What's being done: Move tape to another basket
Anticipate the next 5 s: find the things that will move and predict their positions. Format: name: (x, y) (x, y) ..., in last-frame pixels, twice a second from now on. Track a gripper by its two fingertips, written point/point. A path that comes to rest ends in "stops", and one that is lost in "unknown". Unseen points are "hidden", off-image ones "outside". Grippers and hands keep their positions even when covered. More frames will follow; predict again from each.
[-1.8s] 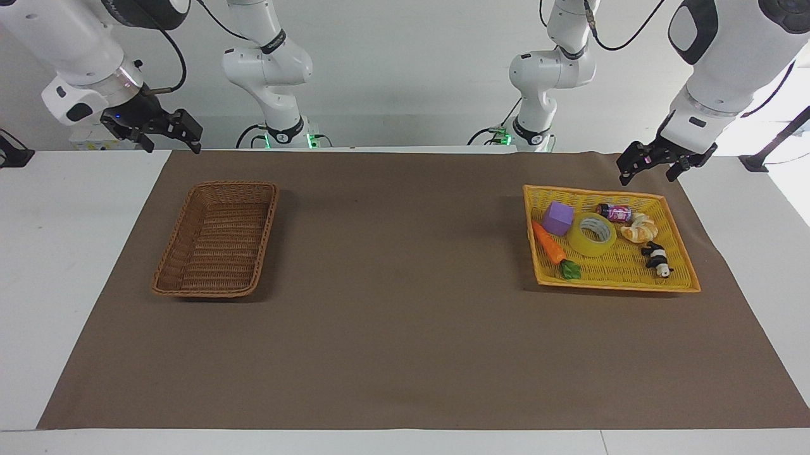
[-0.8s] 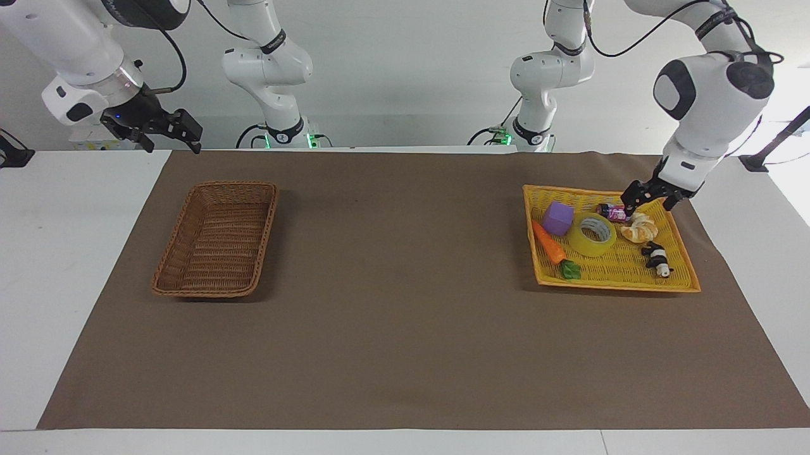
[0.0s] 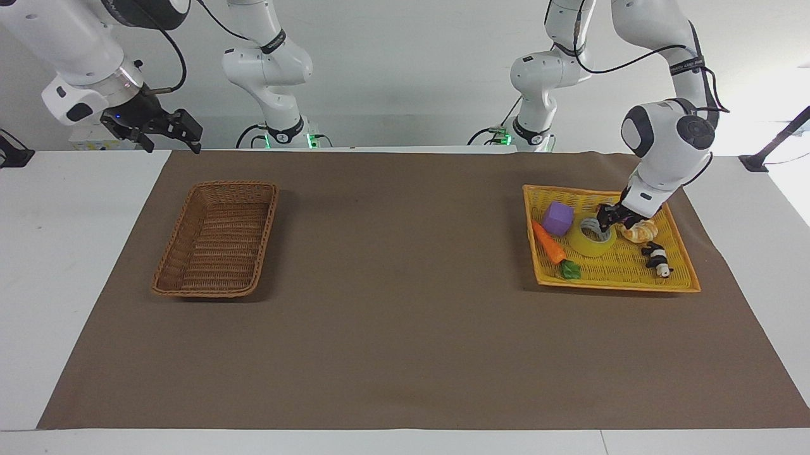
yellow tape roll: (591, 234) (591, 234) (591, 234) (589, 233) (585, 230) (547, 219) (446, 199) stops
robot's left gripper: (604, 231)/(627, 227) (593, 233)/(615, 230) (590, 240)/(609, 238) (591, 240)/(607, 239) (604, 237)/(612, 237) (549, 227)/(557, 226) (455, 206)/(463, 205) stops
robot's right gripper: (153, 149)/(197, 150) (153, 149)/(197, 150) (153, 149)/(197, 150) (153, 149)/(197, 150) (153, 149)/(197, 150) (153, 149)/(197, 150) (155, 148)/(198, 148) (214, 161)/(251, 150) (325, 182)/(348, 159) (387, 209)/(407, 188) (404, 209)/(424, 186)

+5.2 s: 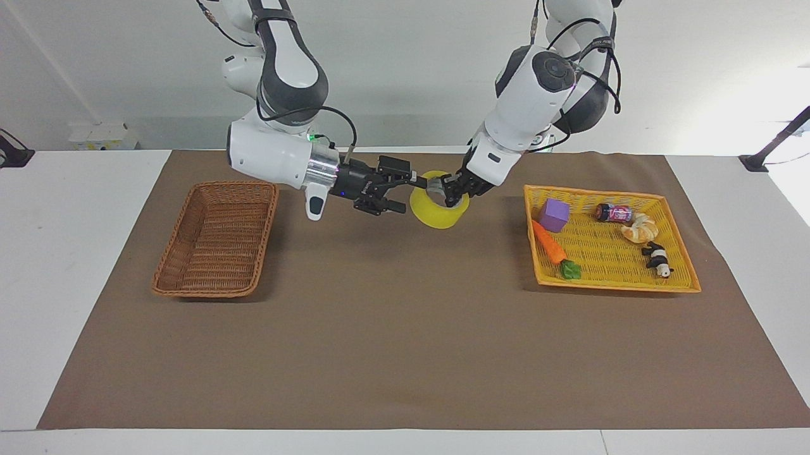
yellow tape roll: (440, 200) (442, 201) (443, 204) (444, 205) (444, 205) (393, 217) (281, 226) (221, 220) (230, 225) stops
robot's left gripper: (449, 206)/(457, 205) (450, 207)/(459, 206) (452, 209)/(460, 208) (453, 211)/(461, 210) (457, 206)/(485, 203) (587, 223)/(620, 214) (648, 217)/(688, 210) (650, 216)/(689, 209) (634, 196)/(675, 190) (619, 170)/(661, 166) (614, 173)/(656, 170)
robot's right gripper: (407, 208)/(426, 185) (414, 207)/(435, 184) (417, 206)/(434, 188) (422, 204)/(434, 191) (421, 204)/(433, 192) (386, 216)/(397, 203) (246, 222)/(253, 211) (202, 225)/(207, 213) (217, 231)/(222, 220) stops

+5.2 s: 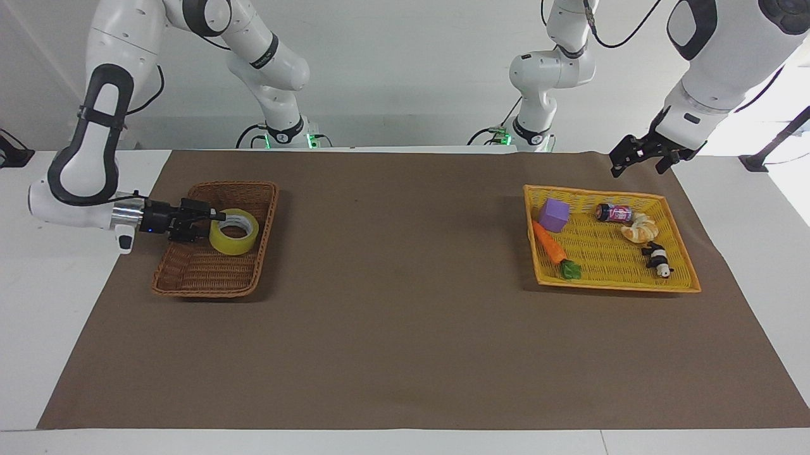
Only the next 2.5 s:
robot's right gripper: (217, 234)/(226, 218) (212, 236)/(223, 217) (196, 229)/(218, 205) (185, 206)/(220, 183) (153, 179)/(199, 172) (140, 174)/(187, 171)

